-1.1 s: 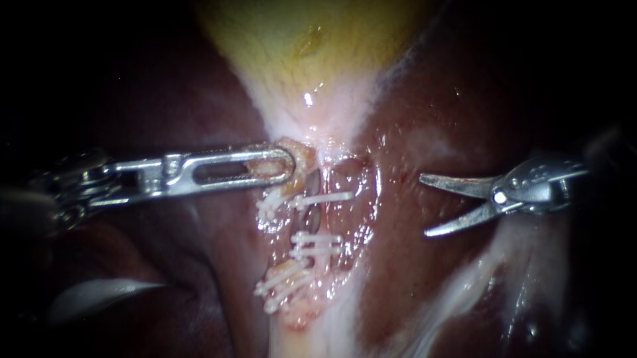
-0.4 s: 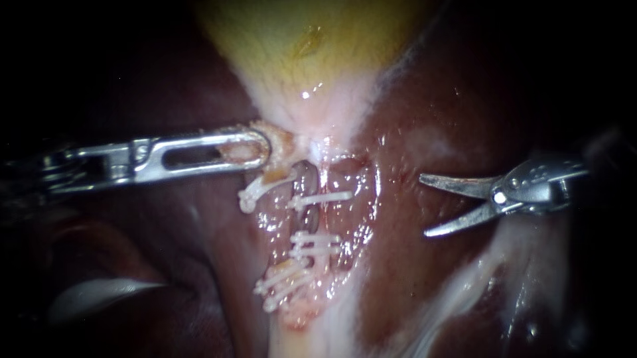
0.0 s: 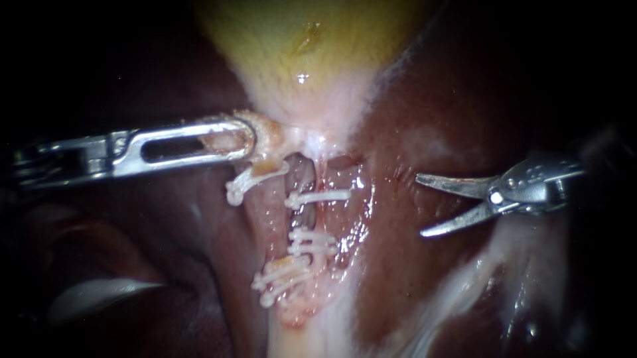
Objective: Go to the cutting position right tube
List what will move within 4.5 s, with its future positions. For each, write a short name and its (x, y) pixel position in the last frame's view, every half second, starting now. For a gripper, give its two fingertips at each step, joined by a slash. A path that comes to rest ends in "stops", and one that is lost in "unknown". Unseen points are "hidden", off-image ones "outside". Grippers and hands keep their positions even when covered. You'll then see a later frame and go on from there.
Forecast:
thin red artery with white clips: (320, 204) (320, 204) (320, 204) (319, 204) (318, 204) (314, 203) (311, 200) (309, 202) (303, 203) (296, 202)
right gripper: (415, 177)/(420, 235) (383, 180)/(378, 232) (361, 208)/(351, 250) (341, 211)/(324, 244) (320, 214)/(298, 239) (305, 213)/(288, 239) (294, 208)/(286, 235) (284, 208)/(286, 238) (270, 208)/(274, 239) (254, 207)/(260, 238)

